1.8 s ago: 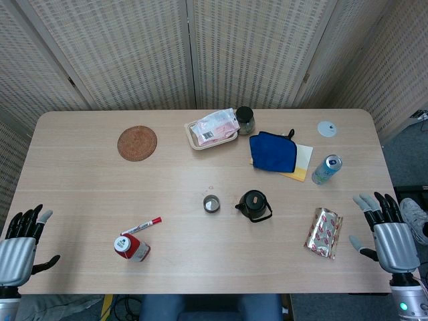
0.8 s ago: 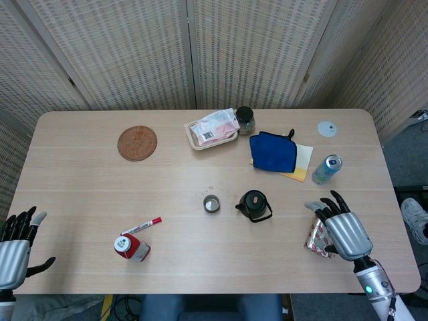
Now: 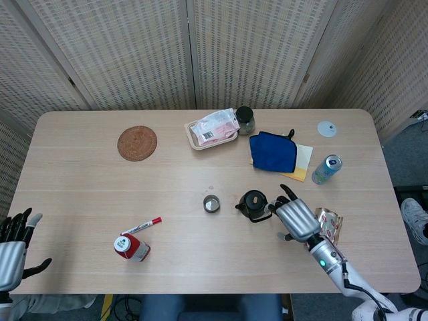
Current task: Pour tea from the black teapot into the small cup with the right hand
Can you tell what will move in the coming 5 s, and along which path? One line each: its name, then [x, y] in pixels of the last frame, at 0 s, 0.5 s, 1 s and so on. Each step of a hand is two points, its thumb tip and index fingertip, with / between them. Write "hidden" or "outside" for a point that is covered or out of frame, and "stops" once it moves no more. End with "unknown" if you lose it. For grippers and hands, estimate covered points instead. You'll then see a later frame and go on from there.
left robot hand: [51, 259]/[41, 214] [49, 259]/[39, 215] [49, 260]/[38, 215] [49, 260]/[37, 216] [49, 260]/[36, 216] [48, 261]/[35, 216] [46, 261]/[34, 217] [47, 261]/[34, 216] [46, 261]/[33, 217] [44, 262]/[31, 218] [42, 263]/[28, 218]
right robot hand: [278, 234]/[268, 207] [270, 231]/[257, 205] [266, 233]/[255, 207] [258, 233]/[254, 207] [253, 233]/[253, 206] [251, 233]/[252, 207] [253, 235]/[251, 208] [257, 237]/[253, 212] [261, 239]/[255, 214] [263, 236]/[255, 215] [257, 231]/[252, 213]

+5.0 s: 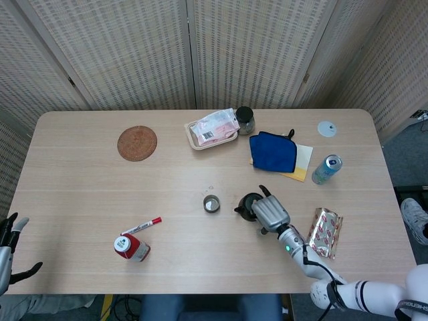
black teapot: [253, 207] [255, 210] [258, 213] [260, 212] [259, 209] [244, 201] [234, 189] [231, 184] [229, 183] stops
left robot hand: [42, 263]/[28, 218] [51, 260]/[34, 219] [59, 258]/[39, 219] [59, 259]/[38, 220] [57, 260]/[35, 220] [54, 261]/[31, 223] [50, 264]/[27, 225] [47, 266]/[23, 227] [45, 267]/[20, 229] stops
right robot hand: [257, 231]/[252, 213] [252, 226]/[255, 208] [248, 222]/[257, 205] [250, 215]/[259, 203] [245, 205]/[253, 199] [226, 198]/[234, 192] [215, 191]/[221, 185] [208, 193]/[212, 183] [206, 198]/[207, 185] stops

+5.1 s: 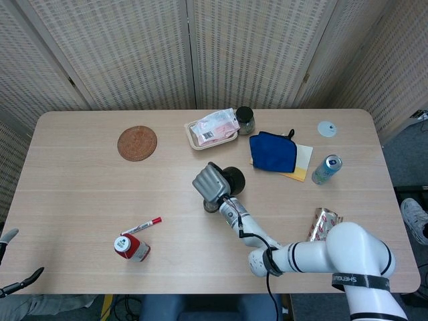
black teapot: [229, 181] [229, 181] [229, 181] [229, 181] [228, 186] [235, 193] [249, 198] [258, 201] stops
left robot hand: [43, 267]/[18, 229] [43, 268]/[17, 230] [43, 268]/[17, 230] [44, 268]/[19, 230] [46, 267]/[22, 229] [53, 266]/[30, 227] [59, 265]/[37, 226] stops
right robot hand: [206, 199]/[205, 185] [206, 200]/[205, 186] [206, 200]/[204, 187] [206, 198]/[206, 186] [206, 194]/[211, 185] [222, 196]/[228, 184] [241, 202]/[247, 187] [251, 207]/[255, 191] [253, 210]/[256, 194] [253, 211]/[254, 190] [254, 207]/[250, 178]

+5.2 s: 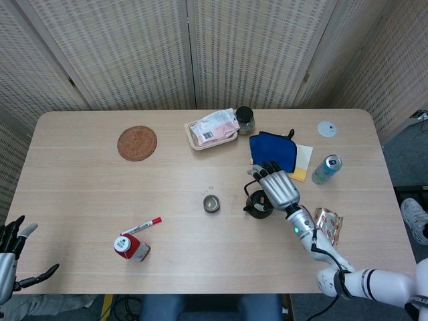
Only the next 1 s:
left robot hand: [59, 264]/[37, 224] [64, 261]/[45, 221] [72, 257]/[53, 216]
right robot hand: [255, 205]/[248, 172] [296, 208]/[299, 162] [328, 229]/[344, 184]

